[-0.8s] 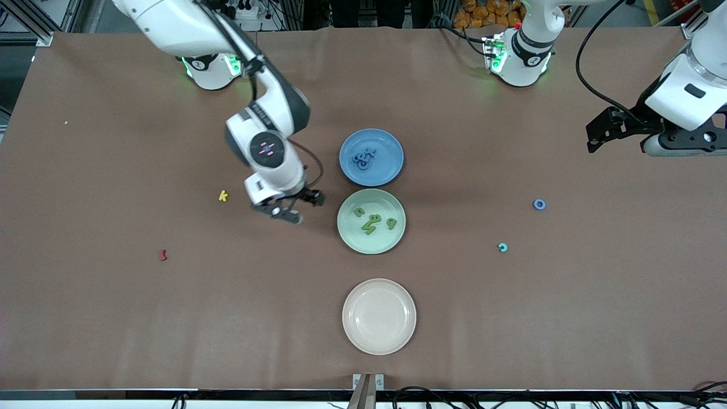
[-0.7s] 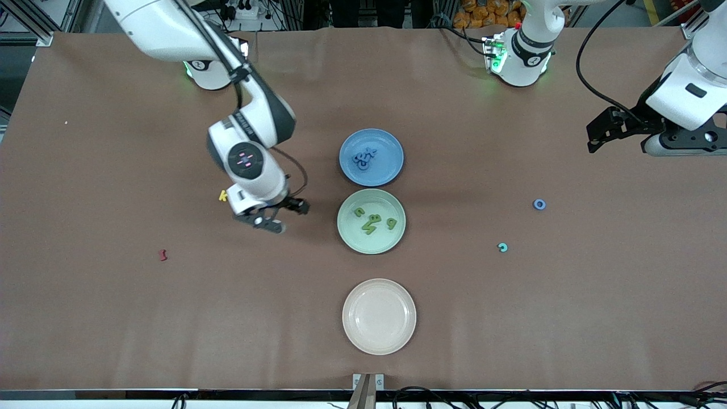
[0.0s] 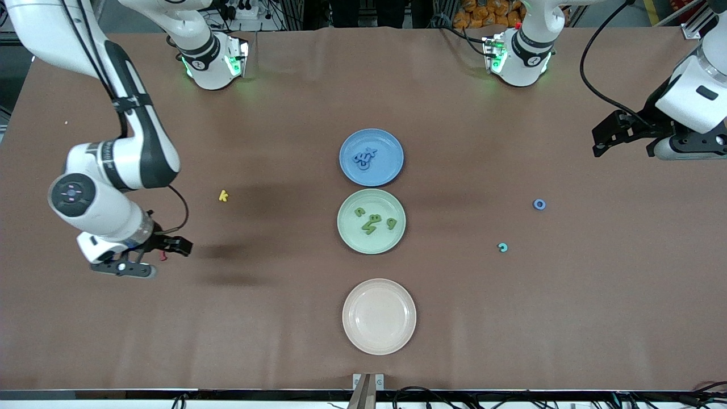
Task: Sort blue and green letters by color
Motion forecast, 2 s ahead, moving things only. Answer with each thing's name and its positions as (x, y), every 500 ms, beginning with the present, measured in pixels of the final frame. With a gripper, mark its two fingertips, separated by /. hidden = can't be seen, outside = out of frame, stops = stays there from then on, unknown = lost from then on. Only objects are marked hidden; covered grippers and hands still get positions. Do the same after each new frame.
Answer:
robot's left gripper: (596, 154)/(646, 153) (603, 156)/(653, 155) (608, 158)/(658, 156) stops
robot's right gripper: (153, 248)/(187, 253) (85, 239)/(127, 239) (45, 191)/(94, 194) (54, 159)/(102, 163) (59, 160)/(104, 164)

